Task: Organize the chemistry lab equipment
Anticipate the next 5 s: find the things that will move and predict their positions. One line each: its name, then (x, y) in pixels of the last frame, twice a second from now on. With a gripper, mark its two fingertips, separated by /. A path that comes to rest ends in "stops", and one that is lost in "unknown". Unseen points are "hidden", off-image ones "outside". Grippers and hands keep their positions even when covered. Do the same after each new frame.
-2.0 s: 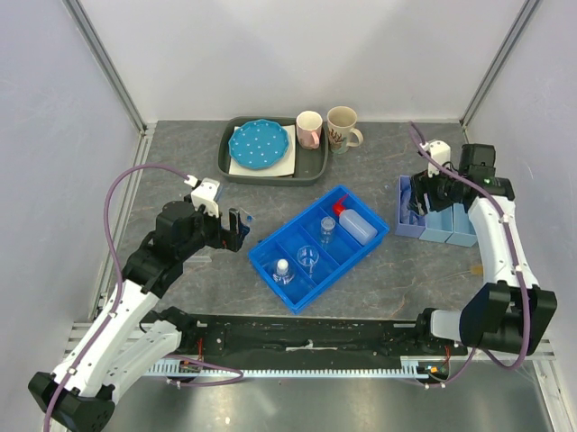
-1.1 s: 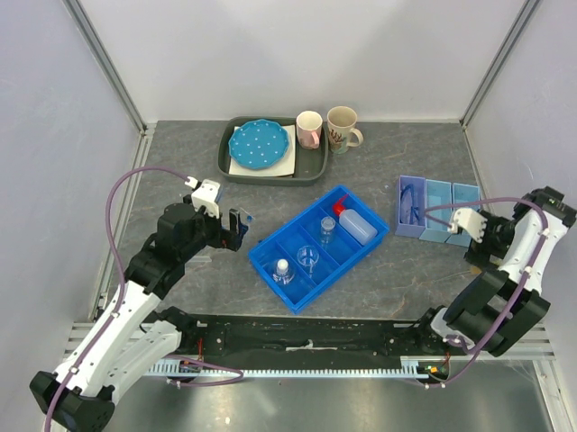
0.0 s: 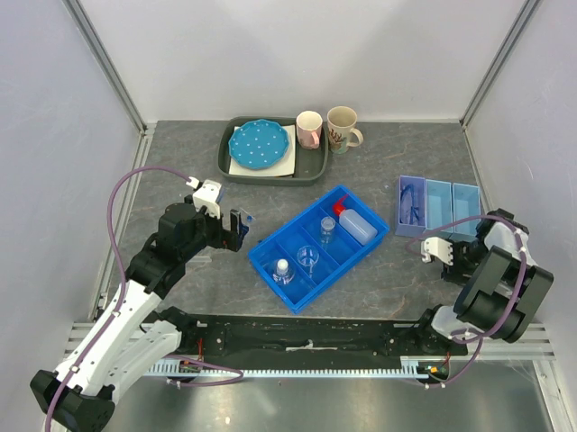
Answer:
test tube brush with tan bristles: hidden hidden (472, 261) (461, 229) (443, 204) (437, 210) stops
clear plastic pipette: (395, 164) (395, 164) (395, 164) (395, 164) (395, 164) (395, 164) (395, 164) (395, 164) (395, 164) (397, 158) (424, 151)
robot's right gripper: (460, 286)/(459, 263) (458, 279)/(458, 278) (445, 264)/(445, 264) (443, 188)/(443, 188) (450, 180)/(450, 180) (441, 193)/(448, 194) (408, 177)/(426, 170) (388, 163)/(405, 156) (390, 160)/(394, 159) (392, 152)/(393, 151) (412, 128)/(414, 127)

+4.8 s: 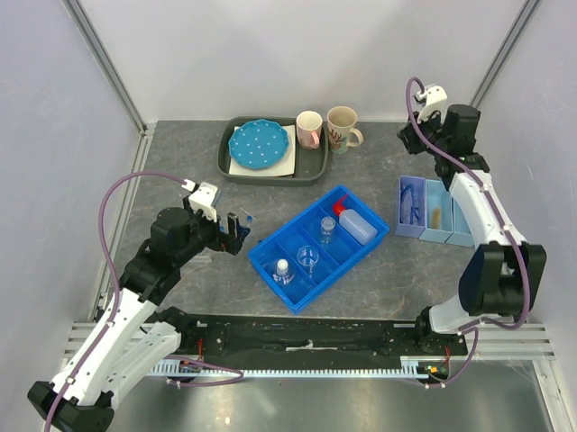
clear plastic pipette: (403, 146) (472, 164) (475, 199) (470, 206) (468, 210) (468, 211) (468, 211) hidden hidden (467, 207) (466, 203)
robot's right gripper: (400, 133)/(401, 132) (475, 138)/(477, 137) (483, 187)/(485, 186) (475, 189)/(477, 189) (466, 196)/(476, 194) (468, 180)/(485, 177) (460, 175)/(476, 171) (445, 216)/(451, 214) (455, 226)/(458, 225) (469, 195)/(471, 194) (457, 183)/(460, 182)

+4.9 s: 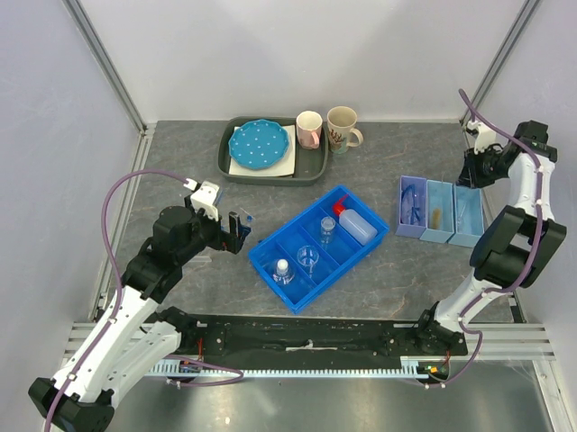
blue-capped test tube: hidden hidden hidden hidden (226, 239) (226, 239) (226, 239) (226, 239) (229, 216) (282, 212) (334, 210)
robot's left gripper: (221, 216)/(249, 227) (221, 216)/(249, 227) (217, 219)/(246, 228) (225, 228)/(253, 232) (218, 235)/(232, 234) (221, 237)/(234, 236) (225, 239)/(234, 239) (229, 241)/(232, 241) (227, 221)/(230, 220) (291, 216)/(293, 216) (338, 211)/(339, 212)
robot's right gripper: (458, 183)/(460, 182) (429, 181)/(433, 179) (379, 203)/(398, 186) (377, 210)/(394, 192) (377, 210)/(394, 192) (377, 211)/(394, 193) (377, 212)/(394, 195) (377, 213)/(394, 195) (374, 215)/(390, 198) (358, 227)/(364, 209) (338, 229)/(341, 214)

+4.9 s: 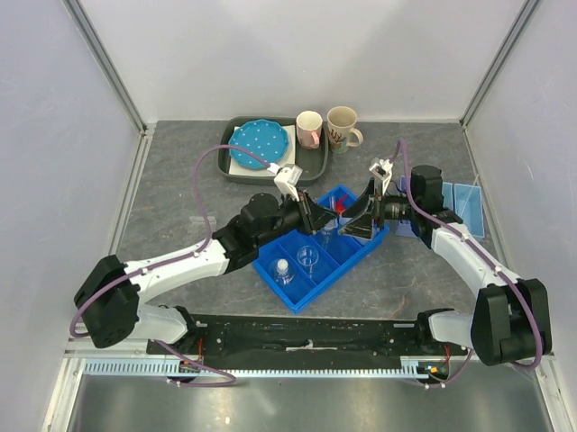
blue-capped test tube: (334, 211) (339, 208) (341, 208) (338, 216) (336, 221) (335, 222) (333, 222) (333, 222) (331, 223) (320, 229) hidden
robot's left gripper: (335, 213)/(337, 213) (343, 207)/(344, 208) (338, 207)/(352, 209) (333, 193)/(347, 195) (331, 204)/(343, 205) (324, 208)/(337, 209) (314, 204)/(331, 205) (322, 215)/(332, 216) (329, 216)/(333, 217) (307, 217)/(308, 217) (206, 191)/(207, 191)
robot's right gripper: (339, 230)/(342, 215) (337, 221)/(338, 216) (337, 221)/(337, 220) (334, 231)/(335, 229) (335, 236)/(335, 234) (335, 237)/(336, 235) (335, 236)/(335, 234) (335, 237)/(335, 234) (334, 237)/(335, 235) (334, 246)/(336, 228) (337, 247)/(340, 223)

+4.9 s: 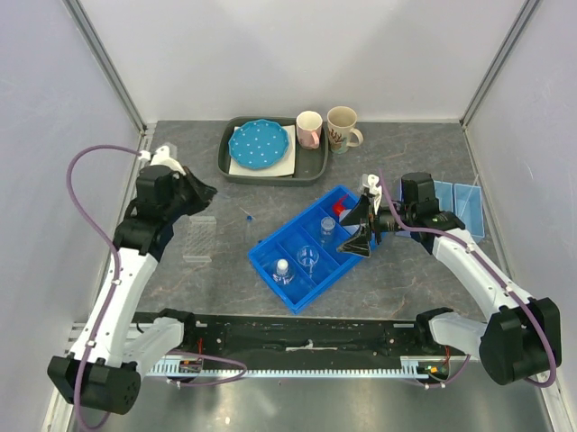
robot's left gripper: (214, 191)/(215, 190) (185, 203)/(186, 202) (178, 206)/(179, 205) (183, 212)/(183, 212) (185, 217)/(191, 214) (178, 210)/(197, 202) (196, 210)/(215, 207) (222, 224)/(236, 222) (242, 230)/(256, 230) (242, 224)/(254, 224) (244, 231)/(252, 231)
robot's right gripper: (337, 247)/(340, 224) (338, 248)/(341, 224) (338, 249)/(341, 224) (338, 249)/(342, 224) (338, 249)/(342, 224) (345, 245)/(351, 217) (319, 221)/(321, 191) (314, 216)/(322, 191) (345, 225)/(357, 202) stops

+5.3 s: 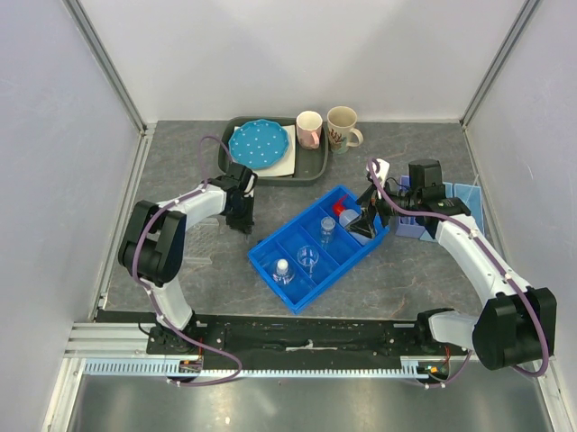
blue-capped test tube: (248, 229) (246, 225) (265, 200) (316, 204) (330, 203) (330, 204) (331, 212) (331, 217) (305, 223) (283, 229) hidden
robot's left gripper: (247, 232)/(250, 232) (244, 229)/(246, 229) (268, 203)/(269, 203) (320, 208)/(321, 208) (333, 206)/(333, 206) (330, 206)/(336, 207) (319, 183)/(335, 184) (325, 205)/(335, 205) (329, 208)/(331, 208) (264, 212)/(266, 211) (199, 208)/(202, 207)
robot's right gripper: (346, 227)/(355, 203) (345, 228)/(353, 204) (336, 232)/(341, 212) (324, 232)/(327, 216) (324, 224)/(325, 221) (325, 225)/(325, 223) (326, 231)/(326, 229) (326, 235)/(326, 233) (326, 237)/(326, 234) (330, 244)/(333, 220) (332, 244)/(336, 220)

